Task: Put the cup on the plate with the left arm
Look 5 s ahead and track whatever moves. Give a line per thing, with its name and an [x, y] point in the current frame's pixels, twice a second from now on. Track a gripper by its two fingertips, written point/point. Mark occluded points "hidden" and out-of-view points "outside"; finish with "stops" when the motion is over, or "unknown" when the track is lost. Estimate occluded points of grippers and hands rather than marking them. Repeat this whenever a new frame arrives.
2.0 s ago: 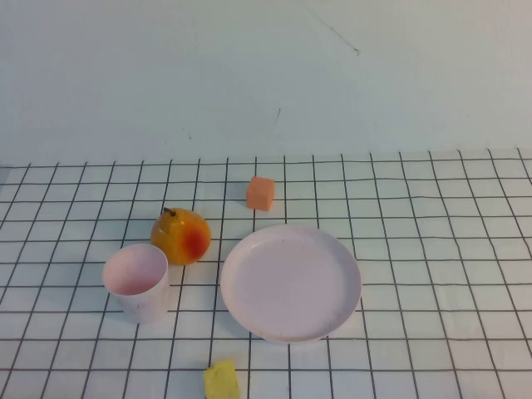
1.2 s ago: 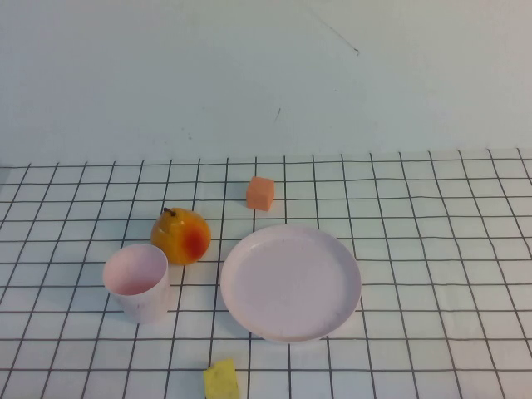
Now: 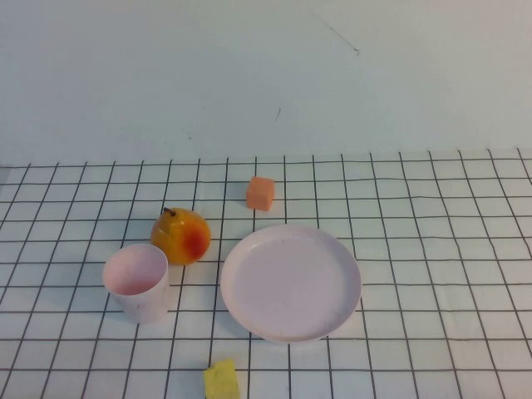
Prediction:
robot's left gripper: outside outside outside outside outside outside outside outside [36, 182]/[36, 182] [45, 200]/[45, 200] [93, 211]/[93, 211]

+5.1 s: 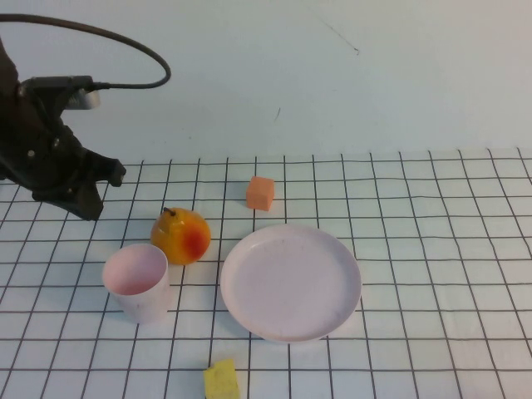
pink cup: [137, 283] [137, 281] [138, 278] [138, 276] [198, 240] [258, 204] [287, 251] [282, 259] stops
robot's left gripper: [95, 212]/[95, 212] [85, 227]/[118, 228] [95, 267]/[128, 268] [115, 274]/[116, 274] [126, 233]/[127, 233] [233, 193]/[234, 194] [265, 239]/[266, 240] [248, 230]/[267, 236] [246, 108]/[247, 108] [177, 206]/[177, 206] [153, 272]/[153, 272]

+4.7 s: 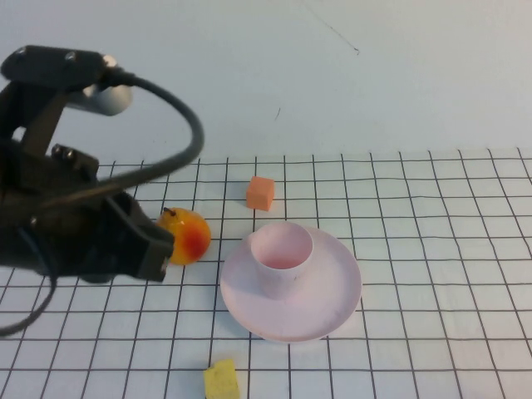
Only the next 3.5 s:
robot's left gripper: [167, 243]/[168, 243] [128, 264]/[129, 264] outside outside outside stops

